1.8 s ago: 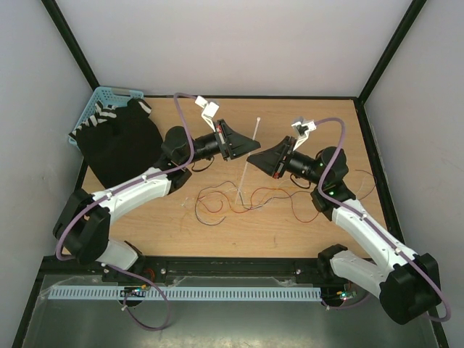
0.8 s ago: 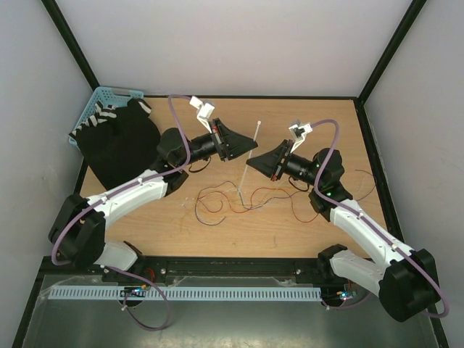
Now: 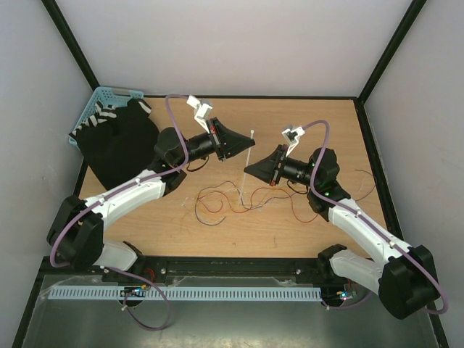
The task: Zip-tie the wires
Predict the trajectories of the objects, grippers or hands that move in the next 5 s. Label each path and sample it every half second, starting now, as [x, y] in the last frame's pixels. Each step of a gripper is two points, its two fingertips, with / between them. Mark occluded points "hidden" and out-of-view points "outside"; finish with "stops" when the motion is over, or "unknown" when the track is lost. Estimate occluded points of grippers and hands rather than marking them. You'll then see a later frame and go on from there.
white zip tie: [246, 167] [239, 155] [236, 147] [234, 151] [233, 171] [234, 176] [234, 168] [231, 153] [231, 161] [235, 173] [239, 181]
robot's left gripper: [253, 139]/[253, 140] [242, 126]/[242, 126] [238, 109]/[238, 110] [233, 121]/[233, 121] [233, 144]/[233, 145] [236, 161]/[237, 162] [238, 150]/[239, 150] [229, 120]/[229, 120] [229, 131]/[230, 131] [239, 153]/[239, 154] [244, 160]/[244, 161]
robot's right gripper: [244, 169]/[244, 169] [250, 170]/[264, 160] [259, 173]/[277, 164] [259, 175]/[277, 165] [258, 179]/[276, 169] [252, 194]/[267, 186] [252, 199]/[267, 190] stops

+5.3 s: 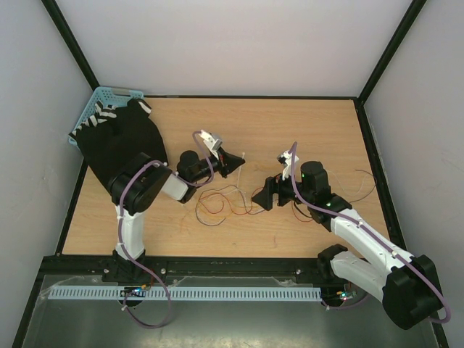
robot's left gripper: [244, 159]/[244, 160] [243, 162]/[243, 162] [241, 163]/[242, 163] [242, 163]/[242, 163] [241, 164]/[242, 164] [235, 164]/[236, 164] [232, 164]/[232, 165] [233, 167]/[233, 167] [234, 168]/[234, 168] stops
robot's right gripper: [252, 199]/[267, 189] [252, 198]/[267, 189] [253, 201]/[268, 193] [251, 225]/[266, 218] [240, 220]/[254, 213] [228, 200]/[243, 194] [231, 198]/[246, 189] [235, 207]/[249, 197] [226, 215]/[238, 206] [217, 205]/[230, 196] [228, 198]/[241, 182]

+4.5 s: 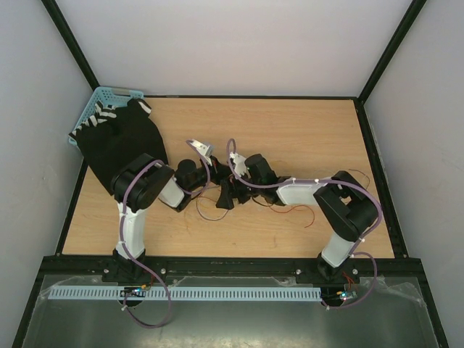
robot's left gripper: [234, 168]/[234, 169] [234, 171]/[234, 171] [235, 172]/[235, 172] [235, 178]/[235, 178] stops
robot's right gripper: [217, 206]/[230, 197] [228, 198]/[241, 183] [239, 190]/[252, 169] [243, 200]/[248, 177] [243, 208]/[244, 185] [242, 209]/[241, 187] [236, 209]/[235, 189] [232, 212]/[229, 193] [228, 217]/[225, 198] [226, 220]/[223, 203] [224, 220]/[221, 209]

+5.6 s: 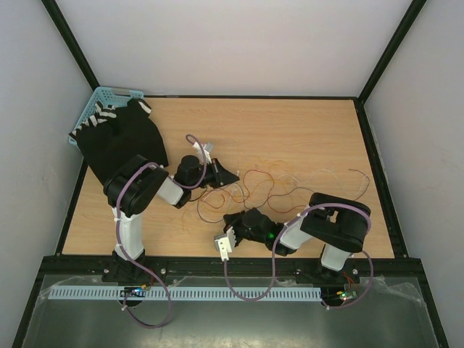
robot's right gripper: [223, 217]/[223, 217] [226, 219]/[225, 211] [233, 216]/[232, 204] [228, 215]/[227, 203] [224, 216]/[224, 205] [222, 219]/[221, 211] [219, 219]/[218, 215] [218, 217]/[218, 217] [223, 213]/[223, 213] [232, 206]/[232, 206] [234, 201]/[234, 201]

